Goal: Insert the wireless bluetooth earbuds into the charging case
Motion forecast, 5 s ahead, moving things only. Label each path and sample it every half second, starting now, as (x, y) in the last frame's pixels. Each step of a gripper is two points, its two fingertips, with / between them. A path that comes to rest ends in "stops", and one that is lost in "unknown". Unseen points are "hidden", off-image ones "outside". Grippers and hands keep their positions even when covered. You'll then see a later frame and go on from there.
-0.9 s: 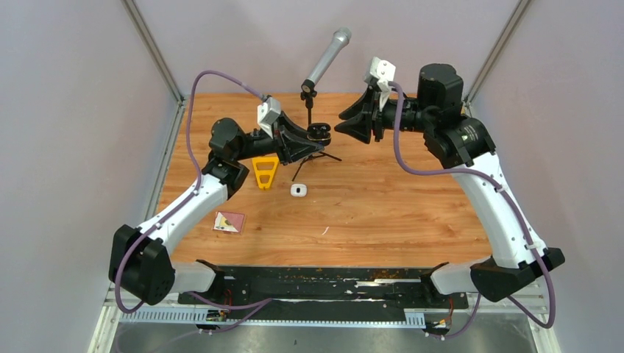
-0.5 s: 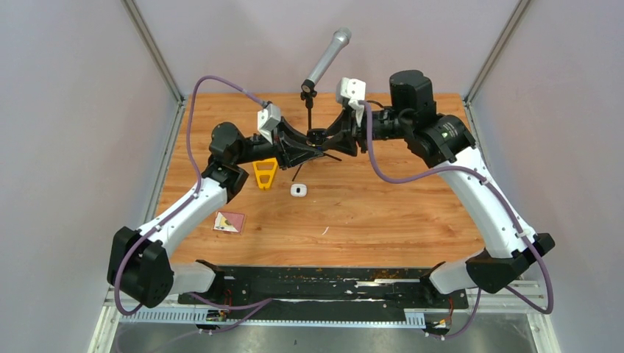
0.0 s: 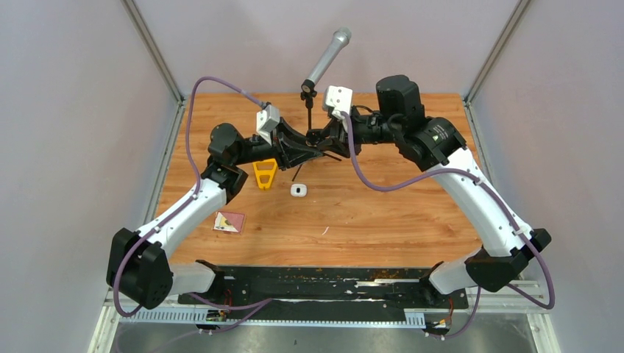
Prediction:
black earbud charging case: (316, 138) (316, 138) (316, 141) (315, 148) (315, 153) (315, 154) (315, 155) (316, 158) stops
robot's left gripper: (322, 146)/(322, 152) (321, 147)/(322, 153) (321, 149)/(322, 154) (318, 154)/(320, 159) (318, 159)/(319, 164) (319, 158)/(320, 164) (319, 159)/(320, 165) (319, 160)/(320, 166) stops
robot's right gripper: (318, 146)/(320, 134) (315, 145)/(317, 137) (316, 141)/(317, 134) (317, 149)/(319, 143) (316, 152)/(318, 146) (316, 155)/(318, 149) (314, 154)/(316, 148) (314, 154)/(316, 149) (315, 158)/(316, 153) stops

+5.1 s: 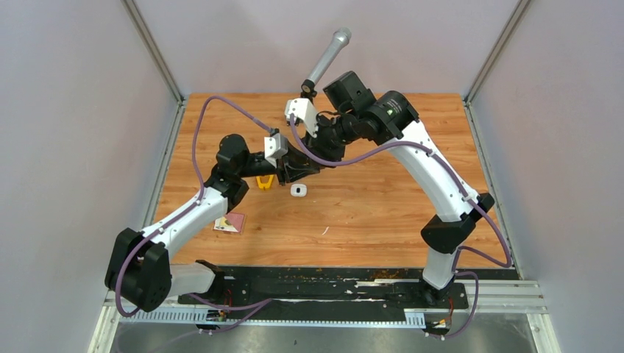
black earbud charging case: (315, 163) (315, 165) (314, 168) (312, 176) (316, 185) (330, 188) (344, 188) (340, 189) stops
robot's left gripper: (320, 164)/(320, 170) (320, 166)/(320, 172) (319, 166)/(320, 172) (305, 180)/(307, 185) (302, 189)/(305, 192) (329, 190)/(331, 193) (344, 191)/(347, 192) (338, 192)/(346, 192) (324, 191)/(338, 195) (276, 171)/(296, 181) (242, 142)/(266, 154)
robot's right gripper: (313, 164)/(316, 153) (320, 160)/(321, 145) (328, 172)/(328, 155) (357, 162)/(366, 147) (357, 156)/(370, 144) (370, 147)/(385, 135) (374, 146)/(390, 136) (380, 145)/(397, 134) (379, 158)/(395, 148) (373, 172)/(395, 158) (400, 124)/(434, 117)

